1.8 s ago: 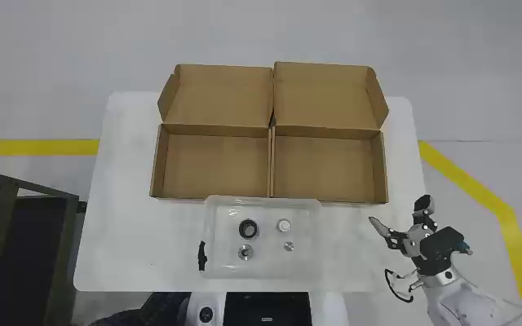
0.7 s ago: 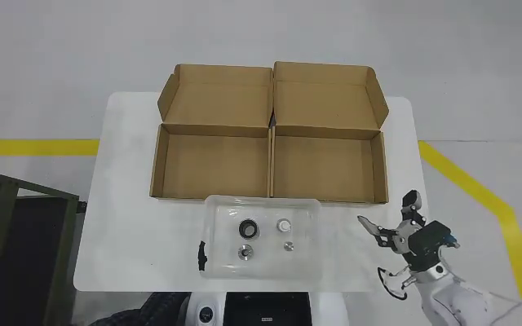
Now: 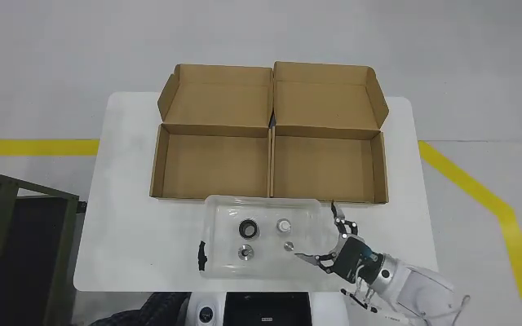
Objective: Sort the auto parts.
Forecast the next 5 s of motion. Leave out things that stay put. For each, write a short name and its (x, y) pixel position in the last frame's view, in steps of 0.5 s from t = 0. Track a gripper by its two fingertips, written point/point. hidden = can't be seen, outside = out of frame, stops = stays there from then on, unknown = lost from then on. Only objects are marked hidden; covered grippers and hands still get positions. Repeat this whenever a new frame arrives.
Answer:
white plastic bottle: (284, 226) (284, 226) (284, 226) (284, 226) (284, 226) (283, 227) (282, 228) (294, 217) (307, 207) (315, 200) (317, 198)
robot's right gripper: (295, 257)/(327, 202) (277, 267)/(300, 210) (273, 262)/(293, 207) (271, 256)/(289, 207) (271, 244)/(284, 211) (274, 235)/(281, 217) (273, 235)/(279, 219) (280, 232)/(287, 215) (301, 210)/(307, 195) (311, 202)/(316, 188) (312, 201)/(316, 188)

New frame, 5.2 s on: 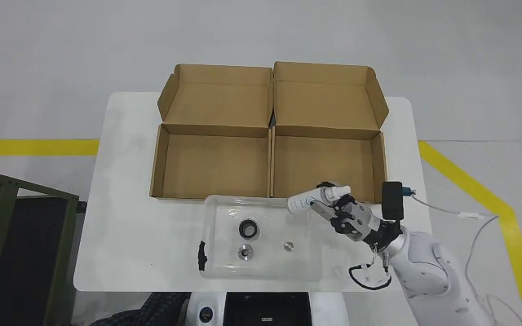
white plastic bottle: (317, 198) (313, 193) (303, 176) (298, 157) (297, 154) (296, 151) stops
robot's right gripper: (312, 201)/(316, 188) (308, 196)/(313, 184) (294, 176)/(304, 165) (290, 153)/(302, 145) (290, 145)/(302, 138) (289, 145)/(301, 138) (278, 155)/(311, 136) (285, 165)/(325, 133) (291, 216)/(320, 162) (287, 251)/(306, 191) (289, 261)/(301, 204)

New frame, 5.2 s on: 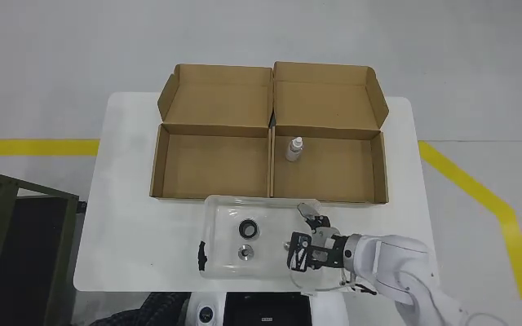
small silver-capped vial: (289, 246) (289, 246) (289, 246) (289, 246) (284, 245) (278, 236) (272, 223) (288, 191) (294, 181) (300, 171) (305, 167)
robot's right gripper: (290, 263)/(300, 207) (286, 264)/(291, 219) (286, 259)/(288, 231) (286, 255)/(287, 238) (282, 252)/(282, 243) (271, 242)/(272, 231) (270, 228)/(272, 217) (289, 193)/(290, 184) (299, 181)/(300, 172) (299, 173)/(302, 166) (301, 168)/(306, 161)

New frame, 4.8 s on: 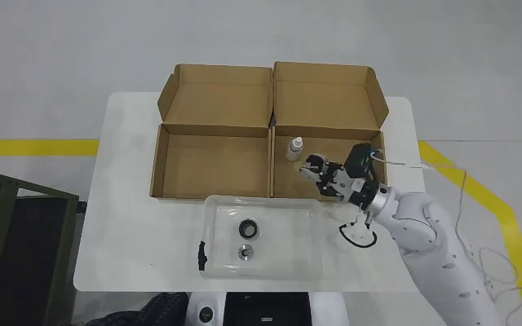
robot's right gripper: (301, 168)/(305, 161) (302, 167)/(307, 161) (303, 167)/(309, 162) (293, 173)/(319, 151) (283, 189)/(314, 153) (252, 243)/(273, 189) (242, 247)/(258, 198) (237, 250)/(250, 206) (239, 245)/(251, 205) stops

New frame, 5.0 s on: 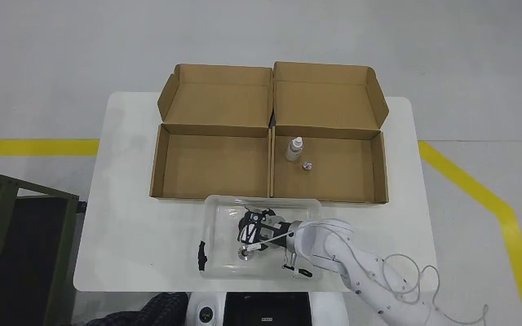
dark hollow cylinder: (248, 227) (242, 224) (242, 227) (259, 213) (274, 200) (280, 196) (277, 188) (262, 175) (249, 160) (242, 151) (245, 148)
robot's right gripper: (239, 242)/(249, 207) (236, 234)/(241, 214) (235, 237)/(241, 216) (252, 222)/(259, 203) (270, 205)/(276, 189) (274, 203)/(279, 189) (269, 194)/(277, 179) (251, 181)/(262, 166) (237, 164)/(251, 150) (232, 155)/(246, 142) (235, 150)/(249, 138)

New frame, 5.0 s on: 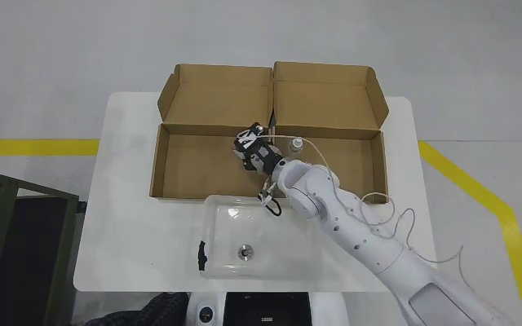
robot's right gripper: (235, 150)/(249, 138) (238, 152)/(251, 140) (238, 154)/(252, 141) (235, 157)/(255, 138) (220, 187)/(243, 151) (225, 230)/(242, 184) (238, 258)/(245, 210) (244, 264)/(247, 218) (244, 273)/(244, 227) (242, 262)/(242, 233) (239, 250)/(240, 236)

